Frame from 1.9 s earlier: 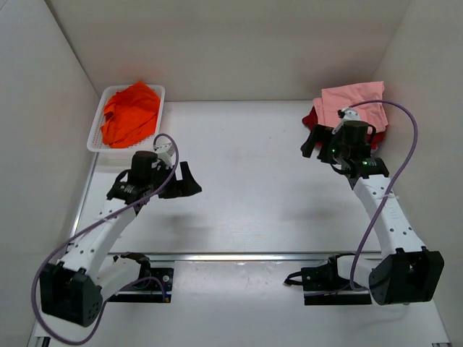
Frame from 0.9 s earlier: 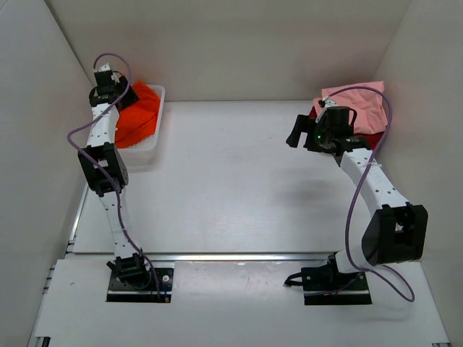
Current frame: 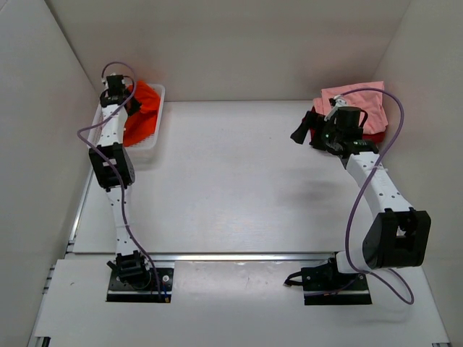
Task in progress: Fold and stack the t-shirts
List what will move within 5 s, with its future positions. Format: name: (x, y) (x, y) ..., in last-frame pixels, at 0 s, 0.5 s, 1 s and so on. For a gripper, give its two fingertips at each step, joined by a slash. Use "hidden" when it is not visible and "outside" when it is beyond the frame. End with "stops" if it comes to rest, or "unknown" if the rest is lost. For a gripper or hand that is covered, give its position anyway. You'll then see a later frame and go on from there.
orange t-shirt: (135, 114) (198, 109) (232, 194) (233, 198) (237, 195) (291, 180) (309, 177) (297, 180) (295, 181) (293, 177) (245, 158)
robot's left gripper: (139, 109)/(139, 109) (180, 55)/(180, 55) (194, 170)/(200, 168) (189, 198)/(200, 196) (206, 201)/(206, 201) (211, 148)/(211, 148) (249, 187)/(252, 189) (261, 150)/(267, 155) (286, 146)/(293, 154) (277, 140)/(277, 140) (244, 93)/(244, 93)
robot's right gripper: (291, 136)/(314, 142) (280, 148)/(301, 154) (277, 160)/(299, 164) (256, 184)/(274, 180) (260, 192)/(261, 192) (339, 130)/(341, 130) (303, 134)/(305, 133) (297, 136)/(299, 136) (289, 137)/(291, 137) (288, 142)/(300, 140) (269, 193)/(284, 189)

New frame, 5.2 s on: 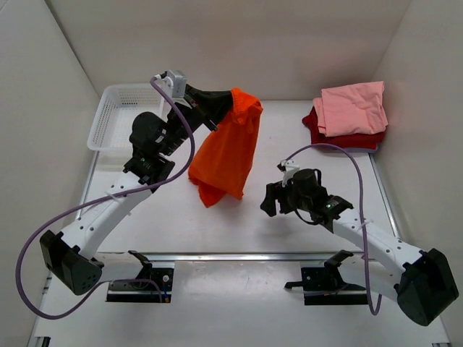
orange t-shirt: (226, 150) (218, 154) (235, 146) (212, 145) (187, 144) (202, 139) (214, 140) (246, 153) (266, 173) (265, 189) (265, 190)
robot's left gripper: (237, 92)/(237, 92) (219, 89)/(219, 89) (200, 77)/(200, 77) (200, 77)/(200, 77) (186, 73)/(186, 73) (184, 76)/(184, 76) (182, 77)/(182, 77) (173, 89)/(173, 89) (172, 142)/(180, 138) (200, 176)/(211, 172) (217, 185)/(229, 183)
robot's right gripper: (262, 205)/(278, 199) (228, 203)/(243, 193) (263, 169)/(264, 169) (249, 180)/(267, 173) (235, 183)/(244, 177) (189, 204)/(206, 190) (238, 179)/(239, 178) (310, 156)/(311, 156) (314, 165)/(322, 166) (303, 187)/(316, 187) (305, 205)/(317, 207)

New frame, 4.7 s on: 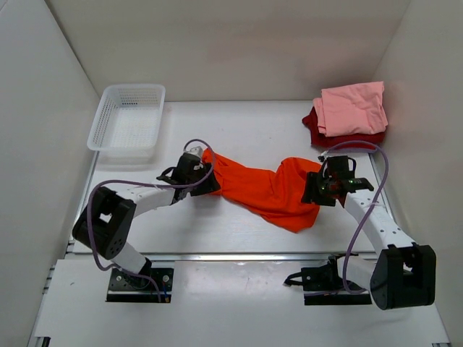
orange t-shirt: (265, 189) (266, 190) (264, 191) (248, 164) (235, 155) (225, 175) (228, 172) (231, 161) stops
robot's left gripper: (207, 189)/(219, 186) (224, 186)/(225, 186) (218, 184)/(218, 184) (190, 117)/(190, 117) (154, 99)/(154, 99) (106, 67)/(106, 67) (190, 80)/(196, 78) (183, 127)/(192, 125) (174, 194)/(183, 192) (176, 204)/(186, 202) (183, 208)/(183, 208)
robot's right gripper: (303, 201)/(315, 202) (307, 208)/(319, 210) (305, 221)/(307, 222) (326, 141)/(328, 141) (346, 132)/(348, 132) (363, 123)/(365, 123) (315, 135)/(320, 137) (323, 148)/(338, 155) (310, 188)/(324, 194) (309, 193)/(326, 199) (317, 195)/(319, 195)

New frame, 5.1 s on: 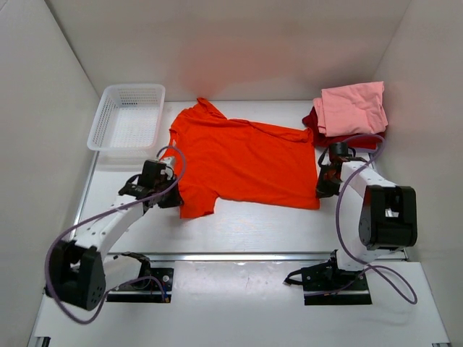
orange t-shirt: (232, 160) (236, 167) (235, 169) (232, 172) (231, 173) (231, 173) (231, 167) (226, 163) (240, 144) (244, 146) (242, 161)
robot's left gripper: (183, 202)/(183, 202) (182, 213)/(182, 213) (181, 213)/(181, 213) (181, 198)/(181, 198) (181, 202)/(181, 202) (181, 204)/(181, 204) (173, 165)/(173, 165) (152, 80)/(152, 80) (176, 66)/(176, 66) (166, 71)/(166, 71) (176, 194)/(176, 194)
robot's right gripper: (318, 196)/(320, 196) (315, 207)/(329, 211) (315, 212)/(316, 213) (311, 206)/(326, 211) (301, 218)/(308, 220) (300, 212)/(313, 217) (308, 188)/(309, 189) (326, 117)/(328, 118) (321, 93)/(322, 94) (344, 105)/(345, 106) (317, 198)/(318, 198)

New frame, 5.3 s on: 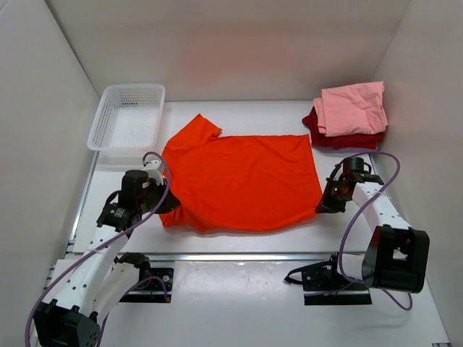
robot's left gripper: (179, 201)/(179, 201) (173, 200)/(173, 200) (174, 186)/(174, 186) (168, 180)/(174, 178) (165, 175)/(171, 173) (169, 181)/(175, 180) (174, 190)/(179, 189) stops
robot's right gripper: (317, 210)/(319, 211) (317, 204)/(319, 205) (317, 193)/(318, 194) (321, 174)/(327, 178) (317, 193)/(318, 193) (320, 181)/(321, 182) (319, 192)/(321, 193) (315, 189)/(316, 190) (316, 189)/(323, 191) (313, 194)/(315, 195) (316, 176)/(317, 177)

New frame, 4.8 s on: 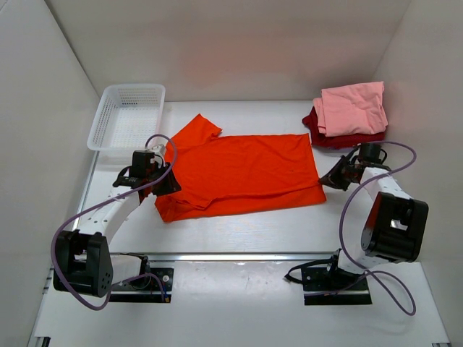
orange t-shirt: (234, 172) (234, 172) (234, 173) (236, 179) (238, 185) stops
robot's left gripper: (175, 189)/(180, 188) (175, 189)/(180, 187) (192, 194)/(195, 193) (191, 205)/(192, 205) (187, 191)/(190, 191) (194, 125)/(203, 125) (186, 126)/(200, 126) (197, 139)/(197, 139) (199, 142)/(199, 142) stops
robot's right gripper: (319, 181)/(320, 182) (320, 180)/(321, 181) (302, 182)/(304, 183) (302, 204)/(303, 205) (313, 207)/(315, 208) (308, 171)/(312, 172) (303, 170)/(308, 172) (310, 165)/(320, 171) (316, 148)/(327, 154) (319, 152)/(323, 153) (317, 155)/(321, 156)

